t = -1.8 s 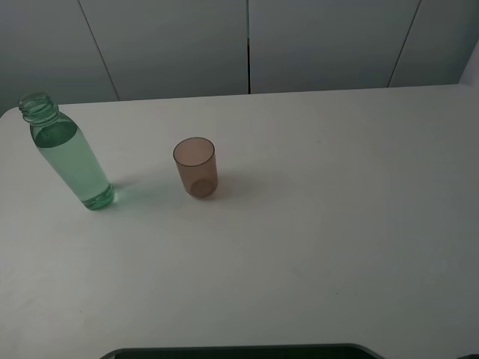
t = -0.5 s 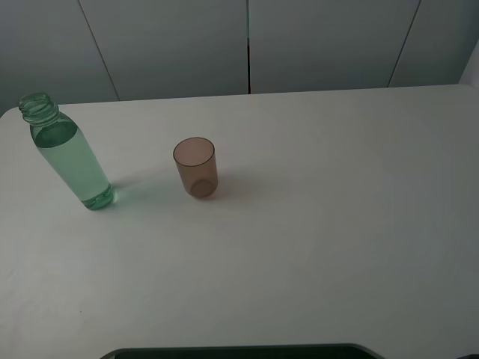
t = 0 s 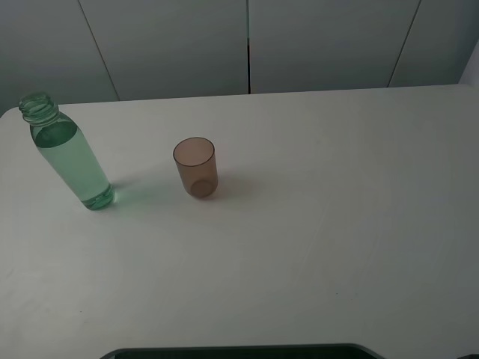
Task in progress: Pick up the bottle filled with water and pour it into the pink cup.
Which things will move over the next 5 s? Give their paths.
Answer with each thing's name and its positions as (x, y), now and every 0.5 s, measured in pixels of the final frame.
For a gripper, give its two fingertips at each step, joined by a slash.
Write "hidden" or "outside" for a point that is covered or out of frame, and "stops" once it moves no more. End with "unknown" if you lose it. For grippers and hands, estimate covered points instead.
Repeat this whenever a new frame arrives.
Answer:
black robot gripper: outside outside outside outside outside outside outside (31, 113)/(0, 98) (48, 130)/(0, 115) (58, 138)/(1, 126) (64, 142)/(5, 130)

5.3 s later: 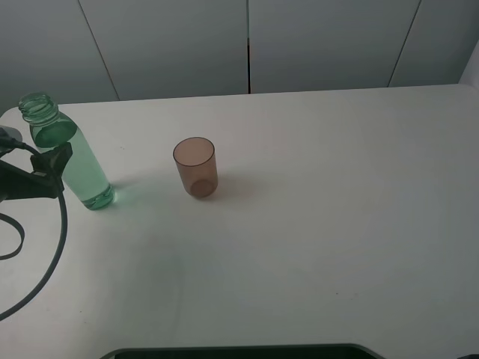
green transparent water bottle: (69, 153) (69, 153) (69, 153) (69, 153) (69, 153) (69, 153) (72, 152) (76, 150) (80, 147) (86, 135) (91, 122)
black robot gripper: (70, 145)/(11, 133) (73, 132)/(13, 121) (75, 127)/(13, 116) (77, 115)/(17, 106) (86, 120)/(30, 110) (99, 138)/(47, 125) (103, 138)/(55, 125) (105, 134)/(62, 123) (108, 130)/(69, 121) (115, 124)/(77, 111) (122, 117)/(84, 101)

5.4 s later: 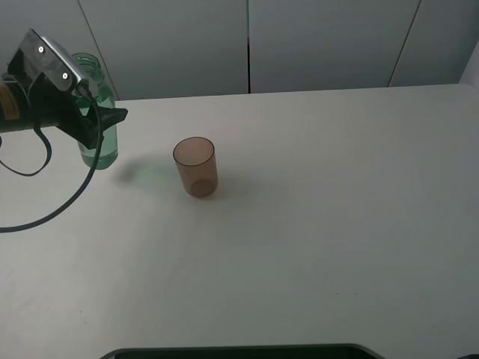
green transparent water bottle: (94, 113) (107, 109) (113, 106) (114, 109) (114, 112) (115, 110) (120, 114) (129, 123) (129, 120) stops
black robot gripper: (127, 112)/(90, 93) (139, 113)/(103, 89) (142, 114)/(110, 85) (138, 119)/(113, 87) (134, 125)/(115, 88) (134, 123)/(117, 85) (139, 129)/(124, 90) (146, 142)/(135, 100) (145, 141)/(138, 98) (147, 144)/(145, 99) (144, 143)/(146, 98)

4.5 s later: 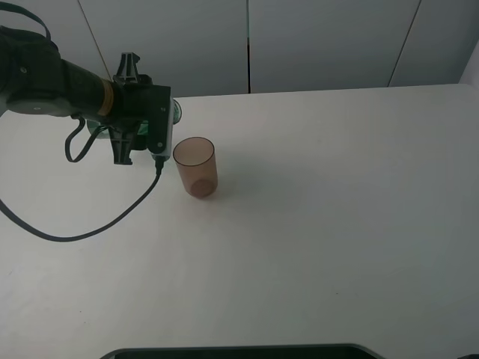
green transparent water bottle: (133, 120) (132, 117) (132, 116) (131, 115) (133, 114) (131, 113) (130, 112) (130, 111) (130, 111) (130, 111) (132, 107)
black robot gripper: (147, 144)/(145, 99) (144, 143)/(146, 98) (143, 143)/(147, 98) (141, 143)/(147, 98) (142, 143)/(151, 99) (139, 143)/(150, 98) (137, 142)/(150, 98) (136, 142)/(150, 98) (136, 142)/(150, 98) (135, 142)/(151, 98) (136, 139)/(154, 94)

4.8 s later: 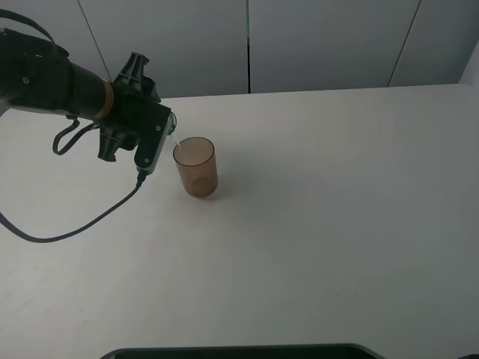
green transparent water bottle: (130, 110) (135, 103) (138, 97) (138, 95) (138, 94) (138, 93) (141, 93) (140, 89) (140, 77) (140, 61) (136, 51)
black robot gripper: (134, 141)/(152, 97) (138, 135)/(156, 90) (140, 129)/(160, 84) (139, 128)/(160, 82) (138, 127)/(161, 82) (138, 127)/(161, 81) (144, 127)/(163, 80) (152, 120)/(157, 70) (166, 93)/(147, 49) (173, 58)/(135, 30) (166, 32)/(123, 19)

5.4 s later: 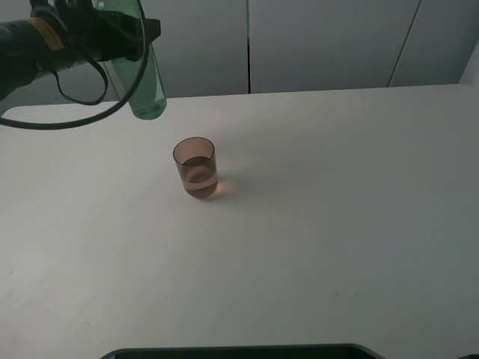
green transparent water bottle: (131, 50) (148, 81) (150, 105) stops
black robot gripper: (159, 25)/(118, 16) (174, 64)/(135, 56) (177, 90)/(139, 80) (178, 91)/(139, 81) (179, 90)/(133, 78) (171, 68)/(118, 56) (150, 22)/(98, 12) outside outside outside outside

